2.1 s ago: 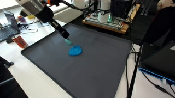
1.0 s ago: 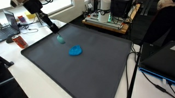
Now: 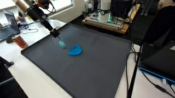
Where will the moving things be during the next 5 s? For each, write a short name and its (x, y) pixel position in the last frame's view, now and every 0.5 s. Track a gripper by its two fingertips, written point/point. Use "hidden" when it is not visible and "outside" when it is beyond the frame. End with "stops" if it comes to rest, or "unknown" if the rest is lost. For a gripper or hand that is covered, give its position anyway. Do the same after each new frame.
teal measuring scoop: (62, 44) (62, 46) (61, 45) (60, 46) (62, 47) (65, 47) (66, 48) (68, 50) (70, 51) stops
gripper: (56, 34)/(56, 35) (56, 38)/(56, 39) (55, 37)/(54, 37) (58, 38)/(57, 37) (60, 39)/(59, 38) (64, 38)/(63, 37) (64, 39)/(64, 38) (67, 41)/(67, 41) (68, 42)/(69, 41) (70, 42)/(72, 42) (70, 42)/(72, 43)

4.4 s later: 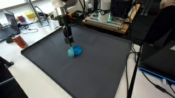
teal measuring scoop: (71, 51) (70, 52) (69, 52) (69, 51) (68, 50) (67, 50) (68, 51) (68, 49) (67, 45) (65, 40) (63, 36)
gripper: (69, 42)/(71, 42) (70, 43)/(73, 43) (69, 42)/(72, 43) (70, 41)/(73, 42) (69, 40)/(72, 42) (69, 40)/(72, 42) (70, 41)/(73, 43) (71, 40)/(74, 42) (71, 36)/(74, 39) (71, 31)/(73, 34) (70, 27)/(72, 31)

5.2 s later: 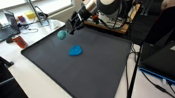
teal measuring scoop: (63, 35) (62, 35) (62, 35) (63, 37) (65, 39) (66, 41) (65, 43) (65, 44) (66, 44) (67, 43) (70, 42)
gripper: (69, 26)/(71, 30) (68, 26)/(70, 31) (68, 28)/(70, 33) (70, 29)/(71, 34) (71, 31)/(73, 36) (73, 35)/(75, 40) (71, 37)/(73, 42) (70, 38)/(71, 43) (69, 38)/(71, 42) (69, 35)/(70, 40) (71, 33)/(72, 37)

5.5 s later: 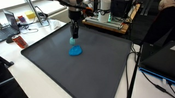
teal measuring scoop: (72, 41) (76, 39) (79, 39) (81, 39) (78, 39) (77, 40) (76, 43) (76, 47) (75, 47) (74, 48) (73, 48)
gripper: (74, 31)/(75, 35) (76, 30)/(77, 33) (80, 30)/(80, 32) (81, 30)/(80, 32) (78, 29)/(76, 31) (77, 30)/(75, 32) (75, 34)/(72, 36) (75, 38)/(72, 41) (74, 38)/(70, 41) (72, 39)/(68, 41) (71, 39)/(67, 41)

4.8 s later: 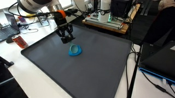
teal measuring scoop: (73, 48) (73, 48) (72, 48) (71, 48) (71, 47) (70, 47) (70, 47) (68, 45) (65, 41) (63, 40) (63, 41)
gripper: (72, 39)/(67, 41) (71, 39)/(67, 41) (70, 38)/(66, 41) (69, 38)/(65, 41) (69, 38)/(64, 40) (68, 38)/(64, 40) (68, 38)/(64, 40) (68, 37)/(64, 39) (65, 31)/(60, 33) (64, 30)/(60, 32) (65, 32)/(62, 34)

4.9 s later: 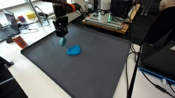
teal measuring scoop: (63, 41) (62, 44) (60, 45) (60, 45) (60, 47) (58, 47) (58, 46) (60, 42) (65, 42) stops
gripper: (65, 32)/(61, 34) (65, 35)/(62, 38) (65, 36)/(63, 39) (65, 37)/(63, 40) (65, 39)/(64, 43) (64, 40)/(64, 43) (64, 38)/(64, 41) (66, 34)/(66, 37) (71, 33)/(71, 36) stops

